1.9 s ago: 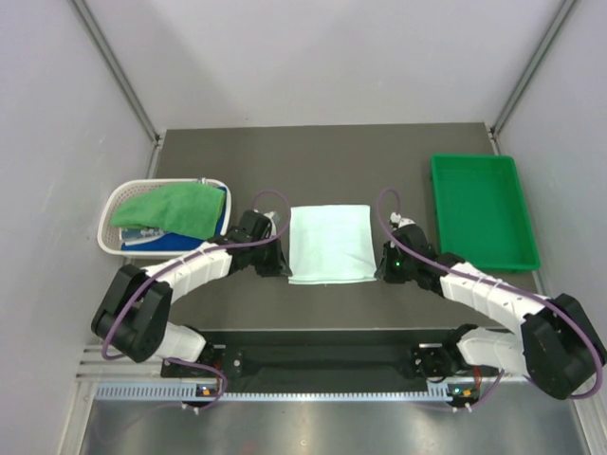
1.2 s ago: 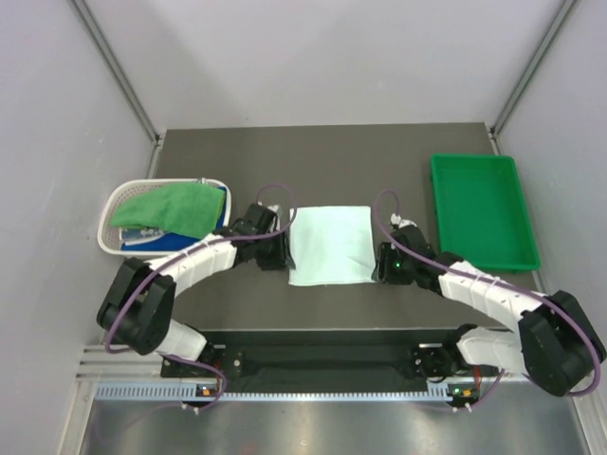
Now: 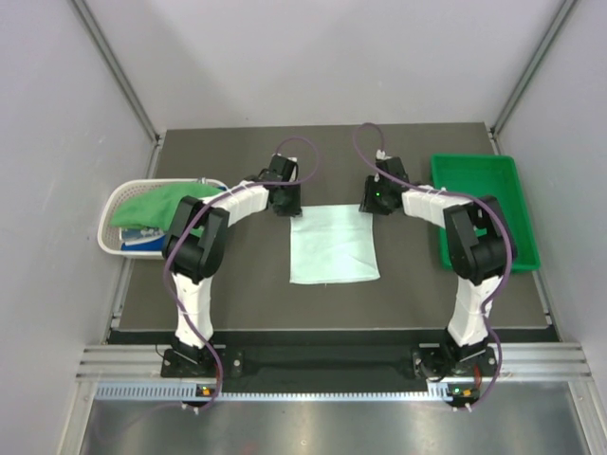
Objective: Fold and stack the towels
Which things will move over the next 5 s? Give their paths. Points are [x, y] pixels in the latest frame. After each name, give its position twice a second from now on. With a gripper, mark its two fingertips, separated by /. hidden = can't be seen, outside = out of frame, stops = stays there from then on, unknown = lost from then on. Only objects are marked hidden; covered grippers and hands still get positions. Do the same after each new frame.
pale mint towel: [333, 245] [333, 245] [333, 245] [333, 245] [333, 245] [333, 245] [333, 245] [332, 234] [332, 224] [333, 232] [332, 235]
robot's left gripper: [294, 214]/[300, 214] [295, 206]/[303, 206] [290, 204]/[298, 204] [290, 208]/[298, 207] [293, 207]/[299, 207] [290, 210]/[297, 209] [292, 210]/[296, 210] [295, 205]/[295, 205] [297, 187]/[297, 187] [292, 207]/[292, 207] [290, 227]/[290, 227]
robot's right gripper: [362, 209]/[369, 210] [363, 204]/[371, 206] [367, 206]/[375, 207] [366, 204]/[373, 204] [367, 204]/[371, 204] [367, 206]/[372, 206] [367, 207]/[370, 207] [367, 206]/[367, 206] [372, 186]/[372, 186] [376, 205]/[376, 205] [373, 231]/[373, 231]

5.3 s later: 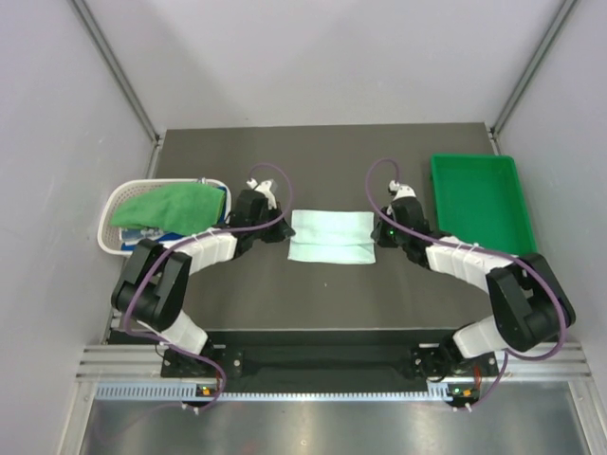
pale mint towel: [332, 237] [332, 239] [332, 240] [332, 241] [332, 241] [332, 242] [332, 243] [332, 243] [332, 243] [332, 243] [294, 236]
robot's left gripper: [293, 232]/[293, 232] [292, 237]/[292, 237] [291, 245]/[291, 245] [287, 252]/[291, 252] [290, 226]/[294, 226] [299, 253]/[300, 253] [291, 240]/[300, 239] [274, 231]/[290, 229] [286, 241]/[301, 237] [295, 238]/[301, 237] [280, 239]/[280, 239]
robot's right gripper: [373, 234]/[373, 234] [375, 239]/[375, 239] [374, 250]/[374, 250] [372, 250]/[378, 251] [369, 237]/[375, 237] [370, 260]/[375, 260] [369, 258]/[375, 259] [366, 245]/[376, 245] [365, 244]/[375, 245] stops

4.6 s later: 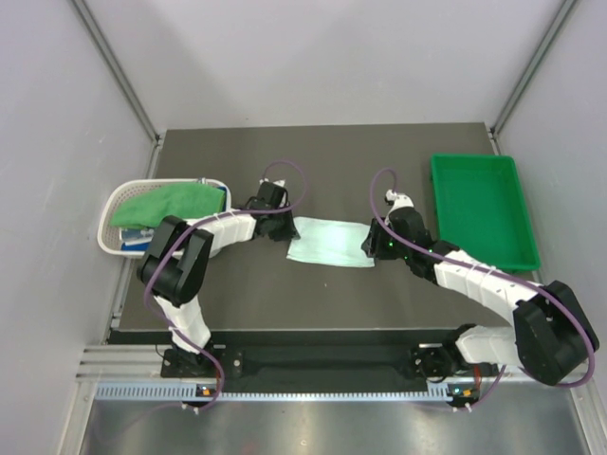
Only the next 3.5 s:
pale mint towel: [331, 243] [281, 233] [234, 223] [200, 207] [187, 207] [184, 208] [180, 205] [177, 204]
robot's left gripper: [296, 238]/[297, 238] [269, 233]/[269, 233] [204, 202]/[204, 202] [157, 182]/[157, 182] [136, 185]/[140, 184] [128, 192]/[149, 182] [213, 188]/[238, 182] [280, 212]/[305, 215]
robot's right gripper: [363, 245]/[373, 246] [360, 242]/[370, 242] [354, 236]/[364, 236] [350, 236]/[359, 235] [349, 237]/[358, 236] [349, 237]/[358, 236] [349, 224]/[367, 223] [363, 204]/[394, 204]

